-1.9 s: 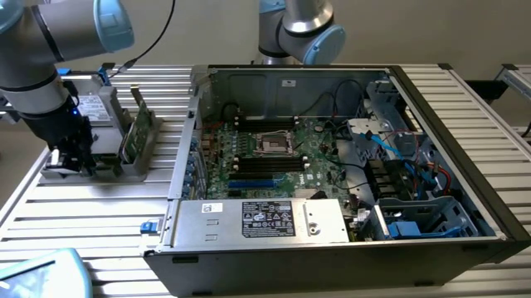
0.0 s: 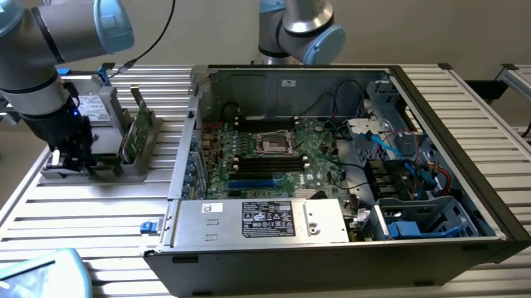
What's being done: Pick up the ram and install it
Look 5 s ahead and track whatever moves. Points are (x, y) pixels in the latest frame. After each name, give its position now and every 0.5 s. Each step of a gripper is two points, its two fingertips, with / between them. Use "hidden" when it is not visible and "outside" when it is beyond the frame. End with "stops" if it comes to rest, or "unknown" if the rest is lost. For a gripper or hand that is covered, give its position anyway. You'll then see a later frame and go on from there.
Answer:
gripper: (89, 165)/(86, 173) (89, 166)/(86, 172) (88, 168)/(87, 170) (88, 168)/(87, 170) (88, 168)/(87, 170) (88, 168)/(87, 169) (87, 167)/(86, 168) (86, 166)/(85, 167) (85, 164)/(84, 166) (83, 163)/(83, 164) (82, 161)/(81, 162)

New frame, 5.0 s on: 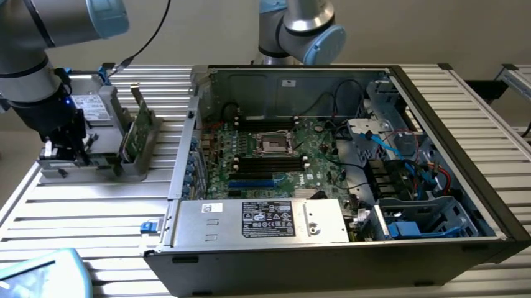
green RAM stick: (74, 163) (71, 160) (68, 156) (64, 150) (62, 142) (63, 132) (66, 123) (70, 115) (75, 107) (81, 98) (91, 91)
gripper: (82, 161)/(81, 162) (80, 158)/(80, 159) (78, 155)/(77, 156) (74, 148)/(73, 150) (73, 140)/(72, 141) (75, 131)/(74, 132) (77, 121)/(76, 123) (81, 113)/(81, 114) (88, 105)/(87, 106) (96, 96)/(95, 98) (106, 88)/(105, 90)

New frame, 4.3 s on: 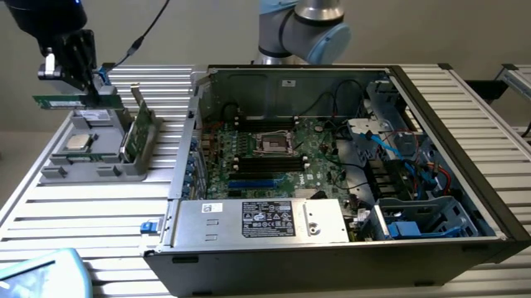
green RAM stick: (78, 102) (87, 93) (98, 87) (112, 85) (127, 84) (141, 84) (157, 82) (172, 80) (187, 79) (202, 79) (216, 77)
gripper: (92, 100)/(91, 101) (102, 91)/(101, 92) (113, 85)/(112, 87) (127, 83)/(126, 85) (142, 83)/(142, 84) (157, 82)/(156, 83) (172, 80)/(172, 82) (186, 79)/(186, 80) (201, 78)/(201, 79) (215, 77)/(215, 79) (229, 76)/(229, 78)

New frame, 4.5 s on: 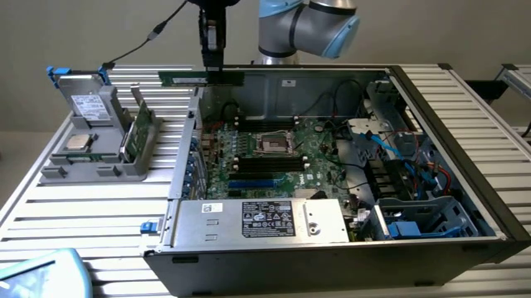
green RAM stick: (202, 79) (216, 77) (231, 76) (242, 76) (253, 75) (264, 75) (273, 75) (274, 77) (276, 79) stops
gripper: (215, 77)/(215, 79) (229, 76)/(229, 78) (243, 75)/(243, 76) (257, 73)/(257, 75) (271, 71)/(272, 73) (282, 72)/(283, 73) (286, 73)/(286, 75) (287, 75)/(287, 77) (288, 78)/(288, 79) stops

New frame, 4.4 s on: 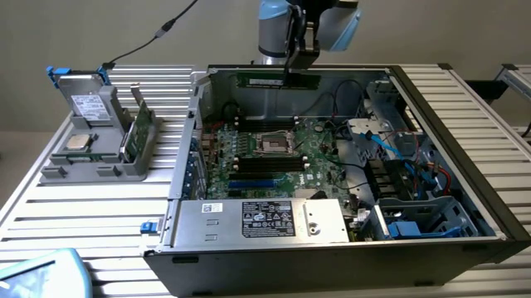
green RAM stick: (278, 81) (278, 82) (278, 83) (278, 83) (278, 84) (277, 87) (276, 92) (274, 97) (274, 100) (274, 103) (274, 106)
gripper: (290, 80)/(290, 81) (290, 80)/(291, 82) (290, 81)/(291, 82) (290, 81)/(291, 82) (290, 83)/(290, 84) (286, 88)/(286, 89) (285, 91)/(286, 93) (285, 95)/(285, 97) (284, 99)/(285, 101) (284, 100)/(284, 101) (284, 104)/(284, 105)

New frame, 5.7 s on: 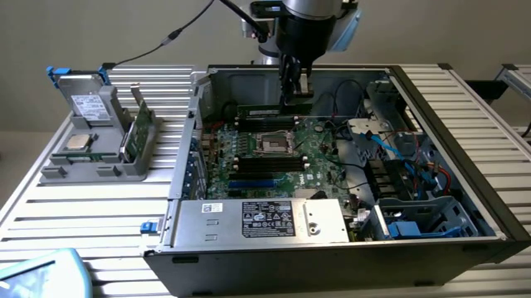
green RAM stick: (275, 110) (275, 113) (275, 116) (275, 120) (275, 123) (275, 126) (275, 130) (275, 134) (275, 137) (275, 140) (274, 143)
gripper: (285, 110)/(286, 111) (286, 113)/(286, 115) (286, 115)/(287, 117) (287, 118)/(287, 120) (287, 122)/(287, 123) (286, 125)/(286, 127) (286, 129)/(286, 130) (285, 132)/(285, 134) (285, 136)/(285, 137) (285, 139)/(285, 140) (284, 142)/(284, 143)

